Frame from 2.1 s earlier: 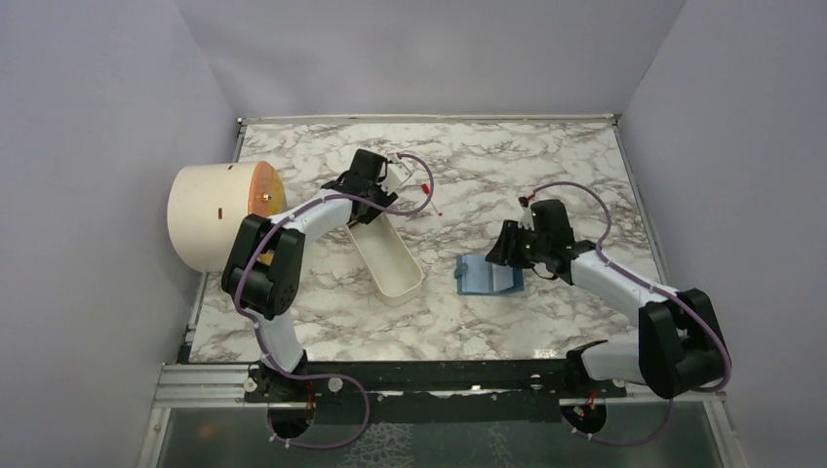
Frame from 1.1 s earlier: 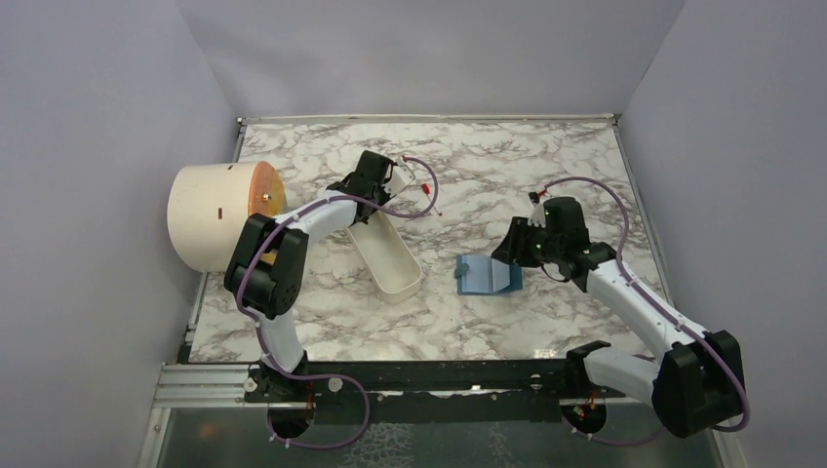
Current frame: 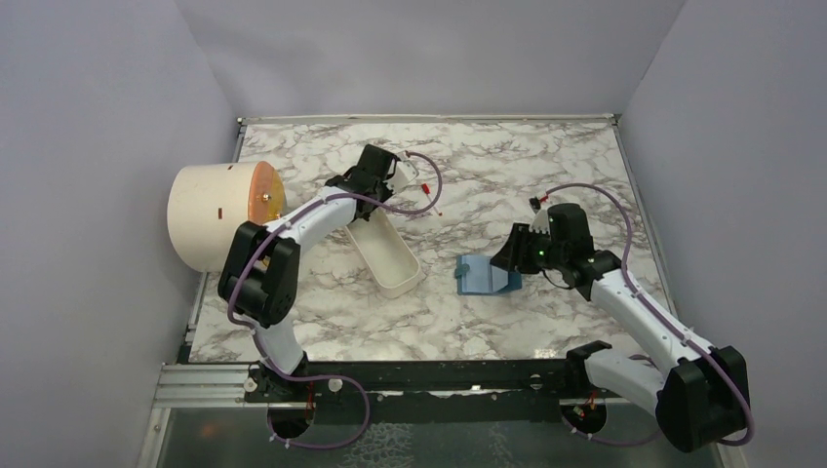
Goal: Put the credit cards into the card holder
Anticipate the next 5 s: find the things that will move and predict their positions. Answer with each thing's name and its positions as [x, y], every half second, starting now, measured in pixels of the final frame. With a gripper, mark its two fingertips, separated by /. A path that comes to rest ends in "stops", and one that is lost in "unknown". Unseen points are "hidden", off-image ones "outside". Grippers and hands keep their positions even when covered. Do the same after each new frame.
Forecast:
gold card with black stripe: hidden hidden [402, 212] [453, 245] [477, 269] stops
robot's left gripper: [362, 199]/[362, 199] [369, 191]/[369, 191] [402, 202]/[402, 202] [460, 234]/[460, 234] [478, 258]/[478, 258] stops
robot's right gripper: [492, 261]/[502, 262] [493, 264]/[504, 265] [503, 270]/[512, 272] [510, 275]/[515, 276] [508, 282]/[512, 283] [509, 281]/[512, 282] [509, 283]/[513, 284] [508, 266]/[512, 268] [505, 273]/[509, 275] stops

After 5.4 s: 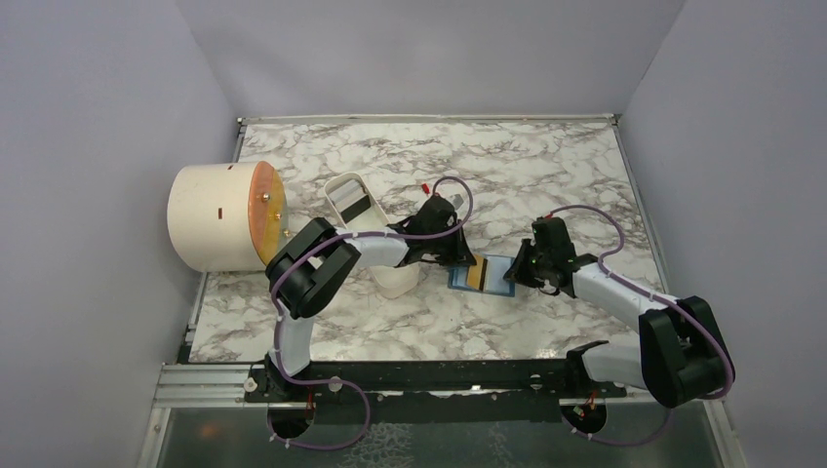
gold card with black stripe: [477, 273] [477, 272] [478, 271] [478, 270] [480, 271] [484, 275] [486, 276] [489, 277] stops
robot's left gripper: [474, 261]/[474, 261] [474, 258]/[474, 258] [475, 258]/[475, 258] [477, 259]/[477, 259] [478, 259]/[478, 259] [482, 265]/[482, 265] [483, 265]/[483, 265] [487, 266]/[487, 266] stops
robot's right gripper: [506, 276]/[509, 277] [505, 275]/[508, 276] [505, 275]/[508, 276] [505, 275]/[508, 276] [505, 275]/[507, 276] [509, 278]/[513, 279] [511, 280]/[515, 282] [512, 281]/[516, 282] [513, 282]/[516, 283] [516, 277]/[521, 279] [515, 285]/[522, 288]

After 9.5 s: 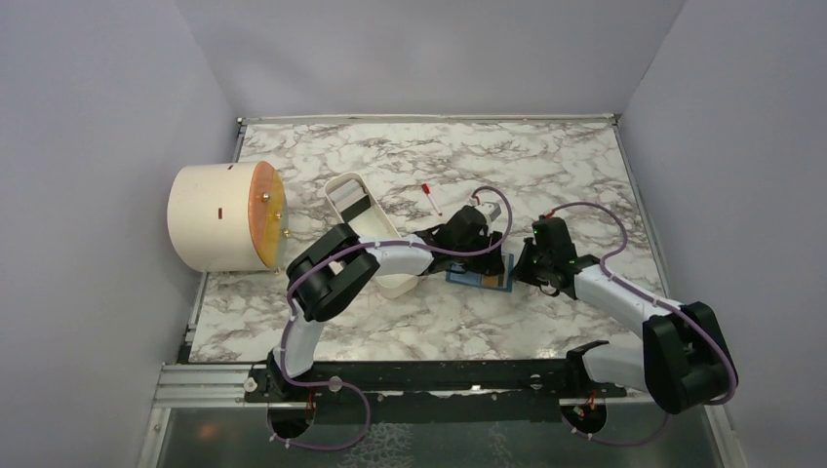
robot's left gripper: [489, 266]/[503, 270] [487, 264]/[503, 269] [489, 263]/[505, 267] [494, 267]/[508, 269] [485, 260]/[504, 264] [488, 265]/[505, 267] [484, 263]/[501, 266] [451, 207]/[467, 217] [373, 175]/[387, 188] [351, 193]/[363, 207] [347, 191]/[358, 205]
robot's right gripper: [512, 273]/[515, 274] [512, 272]/[515, 273] [511, 274]/[514, 274] [511, 273]/[514, 274] [511, 272]/[514, 273] [510, 273]/[513, 274] [512, 270]/[516, 272] [508, 263]/[520, 267] [503, 252]/[516, 254] stops

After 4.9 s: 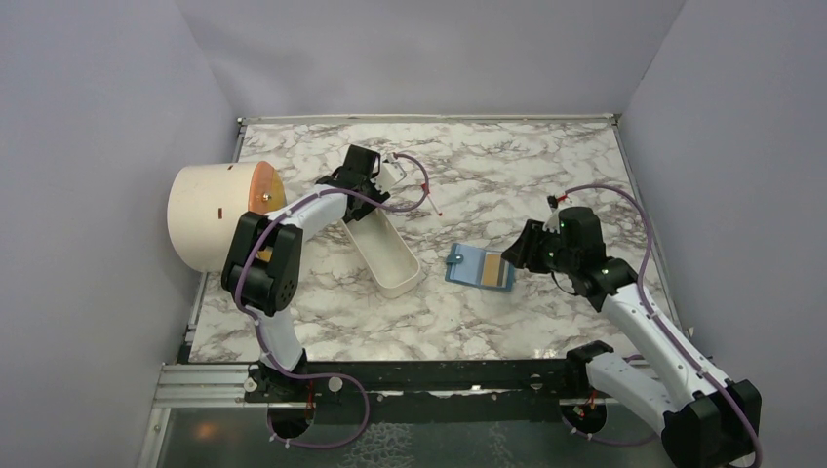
black card: hidden hidden hidden hidden hidden hidden [390, 195] [426, 221] [441, 234] [465, 253] [469, 255]
robot's left gripper: [348, 192]/[359, 207] [345, 192]/[356, 206] [346, 193]/[353, 203] [348, 196]/[352, 201] [353, 200]/[353, 200] [353, 189]/[353, 189] [391, 190]/[391, 190] [423, 216]/[423, 216] [437, 229]/[437, 229] [466, 249]/[466, 249] [466, 251]/[466, 251]
robot's right gripper: [504, 254]/[516, 256] [503, 252]/[516, 254] [503, 250]/[516, 252] [503, 250]/[515, 252] [502, 251]/[514, 252] [500, 251]/[511, 253] [486, 245]/[495, 246] [479, 236]/[486, 237] [474, 233]/[480, 235] [473, 238]/[477, 240] [481, 236]/[487, 238]

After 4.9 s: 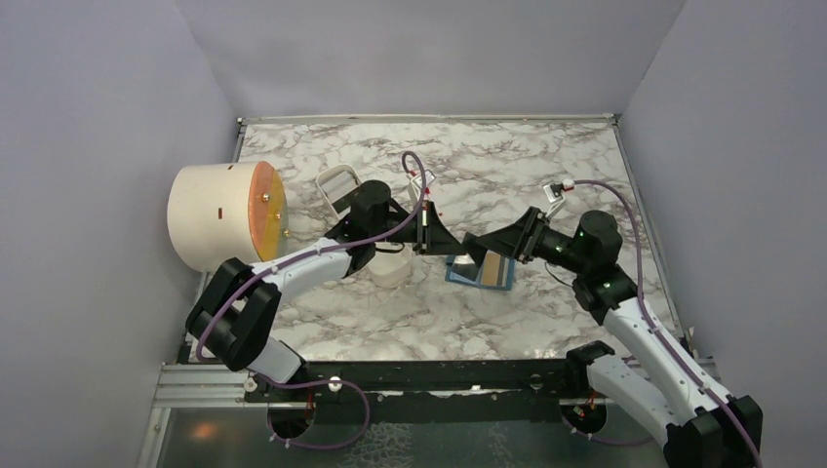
black card: [469, 256] [469, 251] [470, 253] [476, 255] [479, 260] [488, 251] [491, 252] [491, 256] [493, 258] [494, 260] [492, 266]
robot's left gripper: [467, 251]/[467, 251] [466, 247]/[466, 247] [463, 248]/[466, 246] [454, 256]/[462, 255] [452, 248]/[463, 250] [450, 260]/[463, 265] [448, 262]/[461, 268] [449, 263]/[460, 269] [449, 265]/[459, 269] stops
robot's right gripper: [478, 238]/[483, 240] [482, 239]/[488, 243] [483, 241]/[484, 241] [486, 243]/[487, 243] [487, 247]/[488, 248] [497, 238]/[498, 239] [501, 242]/[502, 242] [502, 246]/[503, 247] [503, 246]/[504, 246] [504, 249]/[505, 249] [503, 255]/[504, 256]

